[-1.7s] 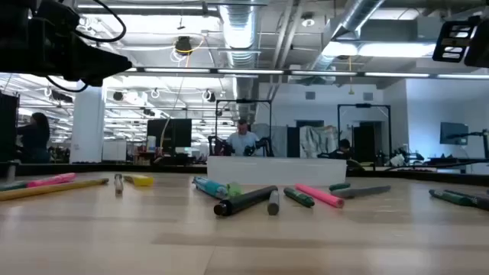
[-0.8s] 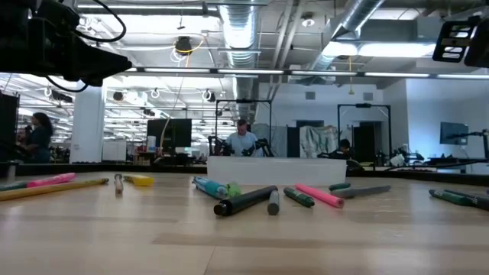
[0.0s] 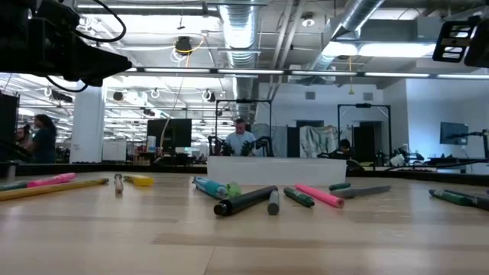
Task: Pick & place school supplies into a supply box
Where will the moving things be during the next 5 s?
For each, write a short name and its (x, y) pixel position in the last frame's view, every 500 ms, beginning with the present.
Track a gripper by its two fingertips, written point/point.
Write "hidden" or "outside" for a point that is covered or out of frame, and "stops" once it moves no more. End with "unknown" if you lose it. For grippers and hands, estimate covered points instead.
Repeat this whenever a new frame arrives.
robot's right gripper: outside outside outside outside outside (430, 5)/(414, 18) outside/(413, 3) outside outside (367, 13)/(364, 21) (342, 59)/(341, 62)

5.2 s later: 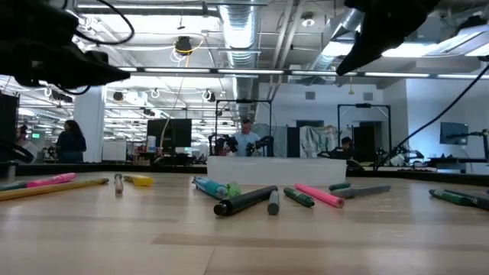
yellow pen: (138, 180) (138, 180) (138, 180) (138, 180) (138, 180) (138, 180) (138, 180) (140, 180) (144, 180) (149, 180) (154, 180)
robot's left gripper: (128, 81)/(121, 82) (147, 53)/(143, 54) (158, 110)/(152, 113) (155, 152)/(146, 155) (152, 161)/(141, 163) (142, 167)/(131, 169) (142, 174)/(130, 177) (138, 190)/(127, 192) (144, 187)/(134, 188) (153, 190)/(143, 192) (156, 191)/(146, 193)
robot's right gripper: (340, 71)/(338, 74) (316, 56)/(315, 59) (317, 56)/(316, 58) (323, 50)/(321, 54) (341, 48)/(335, 52) (344, 45)/(338, 49) (342, 41)/(336, 46) (342, 41)/(336, 46) (342, 41)/(335, 46) (345, 39)/(338, 45) (345, 38)/(339, 44)

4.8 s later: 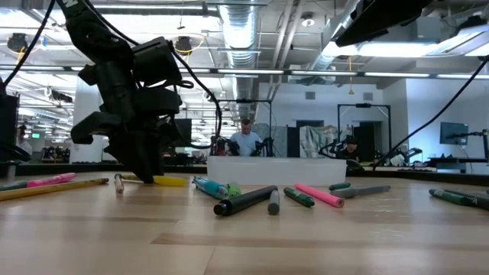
yellow pen: (154, 180) (155, 180) (156, 180) (157, 180) (157, 180) (158, 179) (160, 171) (161, 162) (169, 148) (208, 123) (248, 132)
orange pencil with blue cap: (118, 183) (116, 183) (114, 183) (112, 183) (112, 183) (112, 183) (110, 184) stops
robot's left gripper: (157, 190)/(147, 192) (152, 195)/(145, 196) (153, 194)/(149, 195) (156, 193)/(151, 195) (155, 194)/(152, 194) (155, 194)/(152, 194) (158, 182)/(156, 183) (162, 176)/(160, 177) (172, 141)/(170, 142) (216, 119)/(216, 119) (264, 135)/(263, 136)

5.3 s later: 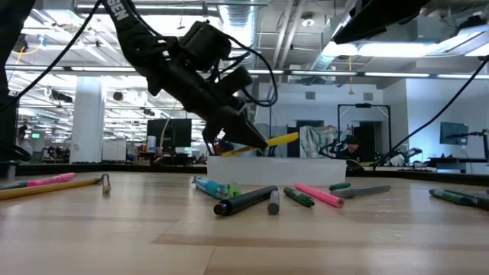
long blue pen: hidden hidden hidden hidden hidden (487, 192) (483, 195) (474, 195) (472, 195) stops
dark green marker: (451, 198) (451, 198) (451, 198) (451, 198) (451, 198) (449, 198) (392, 194) (367, 192) stops
black marker: (481, 202) (481, 202) (481, 202) (481, 202) (481, 202) (480, 202) (448, 202) (436, 202) stops
robot's left gripper: (266, 144)/(266, 146) (263, 144)/(263, 150) (255, 127)/(253, 133) (235, 116)/(232, 119) (225, 117)/(219, 120) (204, 106)/(194, 111) (164, 123)/(155, 131) (143, 118)/(136, 127) stops
robot's right gripper: (344, 36)/(337, 41) (357, 56)/(350, 61) (452, 131)/(441, 131) outside outside outside outside (460, 189)/(440, 182) (457, 202)/(440, 196) (442, 199)/(435, 196) (440, 200)/(428, 194)

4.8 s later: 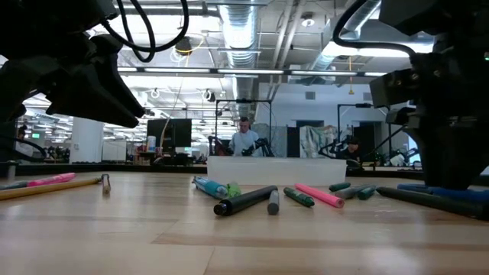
long blue pen: (469, 195) (469, 195) (469, 195) (469, 195) (465, 190) (434, 163) (364, 134) (315, 129) (282, 133) (276, 147) hidden
robot's right gripper: (440, 199)/(428, 194) (440, 200)/(428, 194) (440, 200)/(428, 194) (438, 199)/(430, 195) (438, 198)/(430, 195) (417, 162)/(410, 159) (308, 121)/(306, 118) (259, 110)/(259, 108) (246, 102)/(247, 102) (248, 133)/(248, 131) (250, 131)/(250, 126)

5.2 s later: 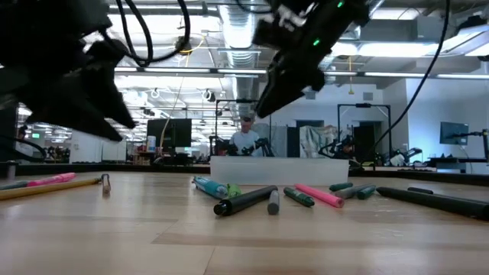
orange pencil with blue cap: (106, 184) (106, 184) (99, 183) (123, 182) (147, 180) (143, 180) (145, 180) (148, 179) stops
robot's left gripper: (132, 130)/(119, 142) (108, 177)/(90, 185) (115, 184)/(97, 188) (155, 178)/(147, 180) (161, 174)/(156, 177) (122, 170)/(115, 172) (102, 178)/(96, 180) (109, 180)/(102, 182) (106, 181)/(100, 183) (107, 181)/(101, 183) (98, 180)/(97, 181)
robot's right gripper: (261, 115)/(259, 111) (302, 69)/(291, 71) (336, 61)/(323, 64) (355, 54)/(341, 57) (366, 47)/(350, 53) (355, 52)/(342, 56) (354, 55)/(341, 58) (353, 66)/(340, 68) (356, 72)/(342, 74) stops

